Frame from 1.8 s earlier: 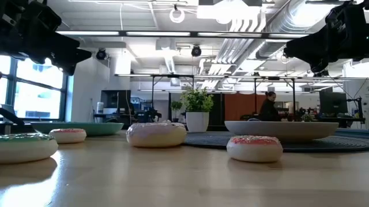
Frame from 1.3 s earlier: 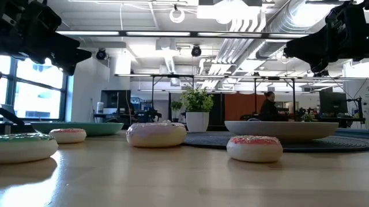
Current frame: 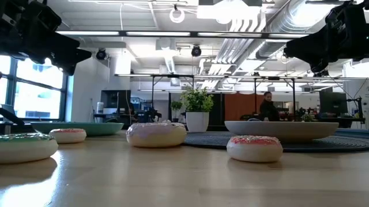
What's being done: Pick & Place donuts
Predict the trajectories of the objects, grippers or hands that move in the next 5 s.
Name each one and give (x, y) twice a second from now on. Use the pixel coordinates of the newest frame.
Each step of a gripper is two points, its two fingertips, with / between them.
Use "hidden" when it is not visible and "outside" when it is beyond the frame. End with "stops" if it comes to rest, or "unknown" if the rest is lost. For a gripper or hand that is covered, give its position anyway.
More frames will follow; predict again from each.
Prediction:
robot's left gripper: (89, 54)/(79, 45) (90, 54)/(79, 44) (90, 58)/(82, 44) (83, 23)/(71, 7) (92, 48)/(86, 37) (109, 37)/(104, 24) (115, 35)/(112, 23) (114, 36)/(112, 24) (113, 34)/(110, 22) stops
robot's right gripper: (287, 45)/(284, 51) (287, 45)/(284, 51) (287, 45)/(284, 50) (287, 40)/(284, 46) (291, 33)/(286, 39) outside/(290, 3) (341, 36)/(332, 49) outside outside outside (268, 97)/(269, 97)

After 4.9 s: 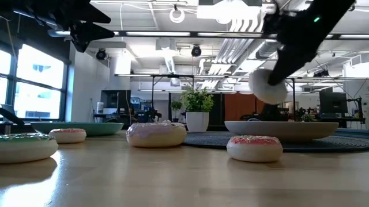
white frosted donut: (268, 87) (281, 122) (277, 117) (275, 105) (285, 126) stops
purple frosted donut: (156, 135) (156, 135) (156, 135) (156, 135) (156, 135) (156, 135) (156, 135) (154, 134) (152, 134) (185, 118) (241, 93)
robot's right gripper: (269, 88)/(269, 88) (286, 128)/(287, 128) (280, 122)/(283, 123) (284, 111)/(286, 113) (266, 95)/(268, 99) (182, 78)/(183, 86) (165, 125)/(168, 129) (155, 105)/(158, 113) (161, 127)/(165, 134) (155, 111)/(155, 112) (248, 77)/(248, 77)

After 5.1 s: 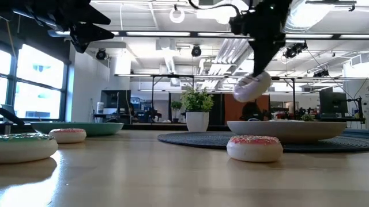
purple frosted donut: (253, 87) (262, 119) stops
large golden donut: hidden hidden hidden hidden hidden hidden hidden hidden hidden (45, 53) (108, 9)
robot's left gripper: (113, 35)/(110, 22) (112, 38)/(109, 26) (112, 38)/(109, 25) (112, 38)/(109, 25) (100, 10)/outside (0, 40)/outside outside outside outside (73, 32)/(72, 31) (112, 12)/(111, 10)
robot's right gripper: (258, 78)/(258, 78) (265, 114)/(266, 114) (254, 95)/(256, 96) (198, 64)/(200, 70) (159, 54)/(161, 63) (161, 59)/(163, 67) (163, 62)/(164, 69) (165, 61)/(163, 64) (167, 24)/(154, 13) (155, 6)/outside (162, 24)/(154, 8)

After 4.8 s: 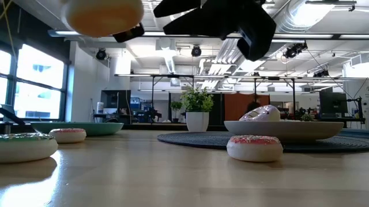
white plate: (284, 131) (284, 131) (284, 131) (284, 131) (284, 131) (284, 131) (284, 131) (281, 131) stops
large golden donut: (103, 13) (117, 2) hidden hidden hidden hidden (220, 74) (278, 80) (290, 104) (300, 111) (303, 114)
robot's left gripper: (106, 20)/(106, 19) (117, 3)/(116, 2) outside outside outside (151, 18)/outside (161, 19)/outside (166, 12)/outside (167, 13)/outside (168, 15)/(158, 2) (167, 15)/(158, 2)
robot's right gripper: (164, 28)/(155, 13) (153, 13)/outside outside outside outside (153, 9)/(153, 7) (225, 60)/(225, 59) (291, 66)/(290, 65) (304, 102)/(303, 100) (310, 107)/(302, 98) (301, 73)/(288, 65)

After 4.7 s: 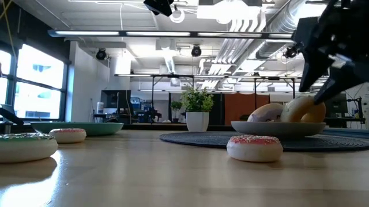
small green donut: hidden hidden hidden hidden hidden (197, 45) (139, 81) (111, 108) (100, 121) hidden hidden
robot's left gripper: (168, 15)/(158, 2) (151, 16)/(138, 3) outside (112, 33)/(101, 21) (110, 40)/(102, 29) (104, 44)/(97, 33) (105, 24)/(101, 14) (85, 30)/(81, 21) (78, 38)/(73, 27) (70, 36)/(57, 16) (45, 87)/(37, 71)
robot's right gripper: (313, 102)/(301, 91) (302, 40)/(287, 40) (312, 12)/(290, 31) outside outside (226, 56)/(226, 57) (145, 84)/(146, 84) (107, 105)/(109, 105) (104, 100)/(112, 100) (138, 35)/(140, 41) (197, 27)/(193, 40)

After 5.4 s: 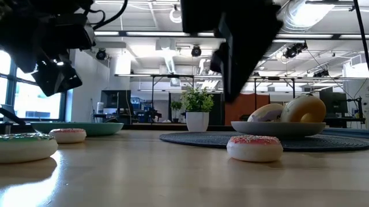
small pink sprinkled donut: (67, 136) (67, 136) (71, 121) (78, 95) (77, 79) (81, 97) (85, 115) (88, 121) (86, 123) (87, 123) hidden
small pink sprinkled donut: (255, 149) (255, 149) (253, 150) (249, 151) (248, 151) (248, 151) (248, 151) (248, 151) (248, 151) (232, 134) (211, 109)
robot's left gripper: (49, 91)/(29, 70) (74, 117)/(58, 112) (70, 139)/(57, 139) (69, 107)/(68, 106) (73, 79)/(73, 79) (84, 93)/(85, 93) (89, 115)/(90, 115) (86, 118)/(91, 118) (86, 118)/(90, 118) (93, 107)/(96, 110) (104, 72)/(109, 70)
robot's right gripper: (234, 91)/(229, 100) (252, 130)/(244, 134) (261, 147)/(252, 148) (237, 133)/(230, 139) (224, 128)/(218, 135) (223, 126)/(216, 133) (223, 126)/(217, 133) (243, 127)/(233, 135) (239, 137)/(232, 141) (242, 158)/(240, 159) (156, 75)/(157, 75)

